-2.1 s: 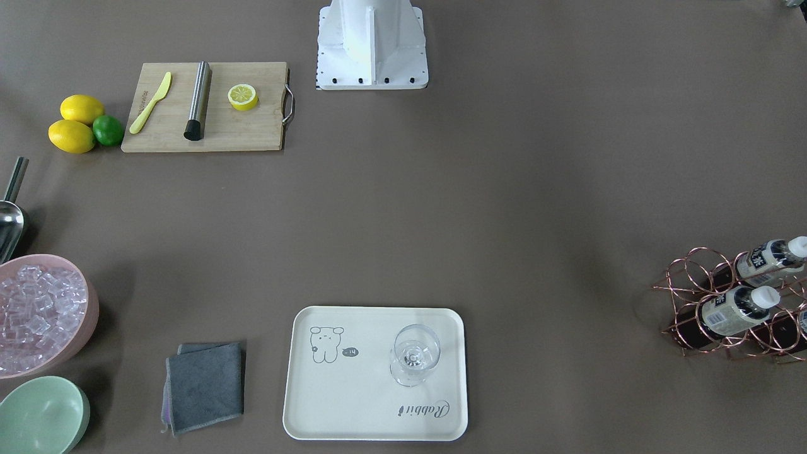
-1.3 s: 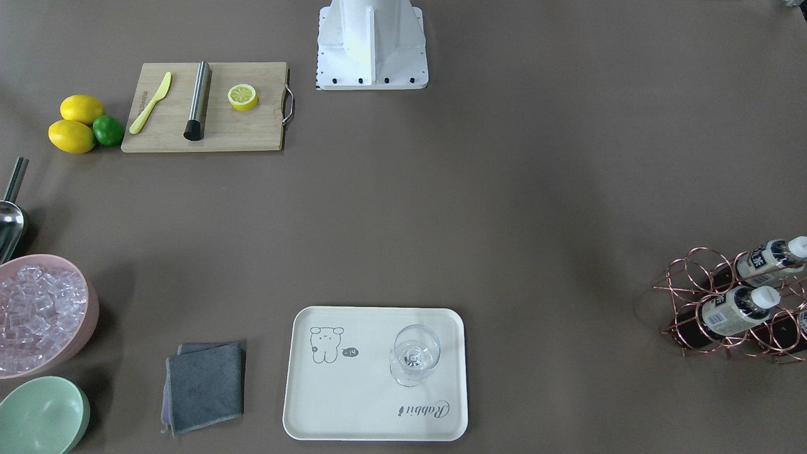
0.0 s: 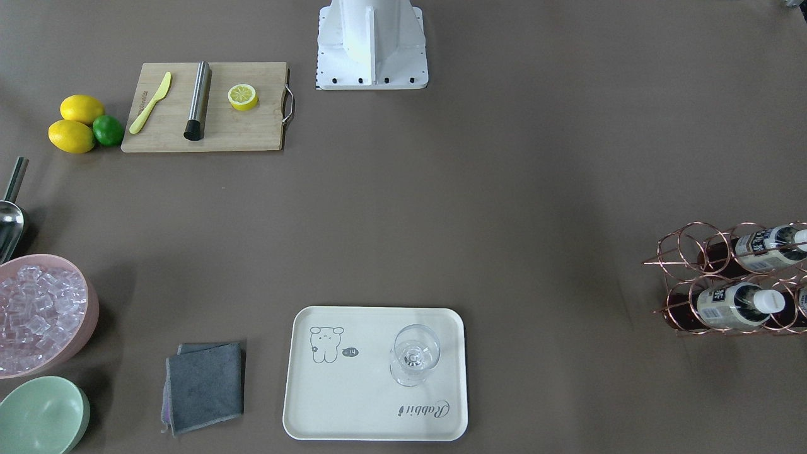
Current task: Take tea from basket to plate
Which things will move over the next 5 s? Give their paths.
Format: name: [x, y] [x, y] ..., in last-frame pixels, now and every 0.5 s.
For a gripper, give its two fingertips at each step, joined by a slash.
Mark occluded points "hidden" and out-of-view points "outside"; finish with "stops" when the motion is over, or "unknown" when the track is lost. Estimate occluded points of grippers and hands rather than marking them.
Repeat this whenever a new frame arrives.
copper wire bottle basket: [741, 277] [652, 259] [562, 240] [479, 219] [411, 194] [389, 186] [384, 186] stops
white-capped tea bottle: [724, 306] [622, 285] [521, 263] [430, 239] [361, 212] [339, 204] stops
white-capped tea bottle: [757, 250] [663, 232] [570, 214] [484, 194] [414, 170] [391, 163] [386, 161] stops
white-capped tea bottle: [802, 305] [711, 286] [620, 266] [534, 245] [459, 218] [436, 208] [432, 206] stops
robot's left gripper: outside outside [670, 207]/[662, 193] [497, 174]/[494, 162] [411, 149]/[410, 139] [391, 144]/[389, 134] stops
robot's right gripper: outside outside outside outside outside outside outside [34, 225]/outside [101, 231]/[36, 254] [216, 210]/[157, 235] [297, 174]/[248, 202]

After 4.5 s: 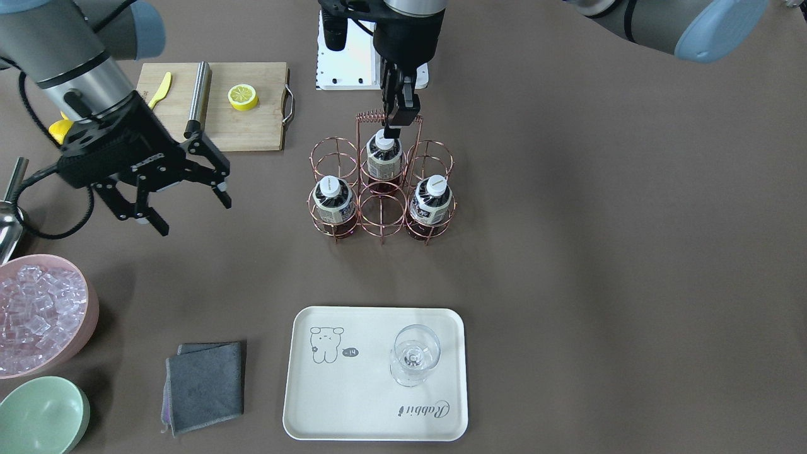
white-capped tea bottle: [333, 203] [333, 203] [333, 203] [333, 203] [333, 203] [333, 203] [333, 203] [334, 202] [337, 199] [324, 200] [311, 200]
robot's right gripper: [226, 206]/[168, 231] [296, 172]/[248, 200] [310, 163]/[272, 192] [323, 155]/[289, 186] [331, 175]/[298, 205] [340, 177]/[306, 209] [345, 181]/[311, 211] [356, 184]/[336, 202] [354, 185]/[339, 199] [345, 186]/[329, 201] [340, 169]/[322, 185]

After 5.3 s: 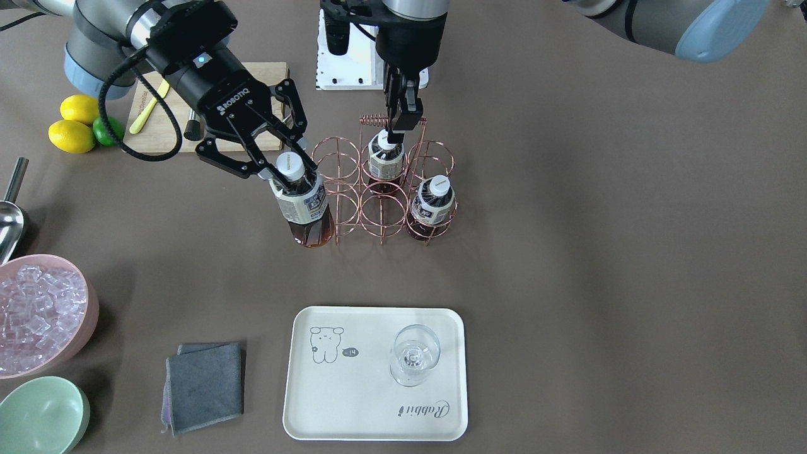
copper wire bottle basket: [382, 185] [403, 195] [423, 205] [449, 217] [556, 256] [677, 245] [734, 249] [757, 262] [760, 272] [763, 287] [763, 293]
white-capped tea bottle: [303, 201] [289, 263] [275, 326] [265, 384] [307, 380] [321, 363] [324, 353] stops
white-capped tea bottle: [385, 159] [406, 169] [428, 179] [455, 190] [559, 227] [687, 216] [749, 222] [774, 238] [779, 247] [781, 261] [779, 267]
white-capped tea bottle: [431, 204] [455, 217] [478, 229] [508, 243] [624, 283] [741, 276] [788, 282] [797, 295] [799, 303] [799, 319] [799, 326]
robot's left gripper: [393, 149]/[391, 139] [393, 148]/[391, 138] [411, 151]/[409, 141] [487, 172]/[483, 160] [640, 199]/[632, 186] outside outside outside outside outside outside
robot's right gripper: [312, 173]/[291, 190] [236, 241]/[211, 257] [215, 326]/[189, 344] [266, 380]/[240, 397] [313, 376]/[288, 391] [336, 356]/[314, 369] [335, 346]/[314, 359] [334, 342]/[311, 356] [342, 323]/[287, 356] [310, 269]/[246, 301] [191, 219]/[125, 236]

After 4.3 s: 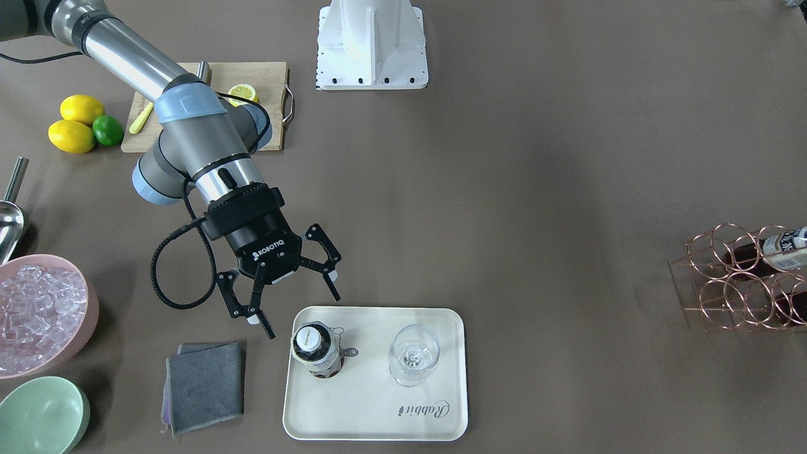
copper wire bottle basket: [762, 277] [764, 299] [761, 284] [761, 283] [762, 285] [757, 288] [753, 291] stops
white-capped tea bottle: [782, 252] [779, 272] [779, 258] [778, 257] [777, 258] [770, 258] [763, 257] [762, 259] stops
white-capped tea bottle: [799, 308] [799, 332] [799, 313] stops
robot's right gripper: [335, 303]/[274, 337] [254, 227]/[189, 252] [84, 216]/[14, 223] outside outside outside outside outside outside outside outside

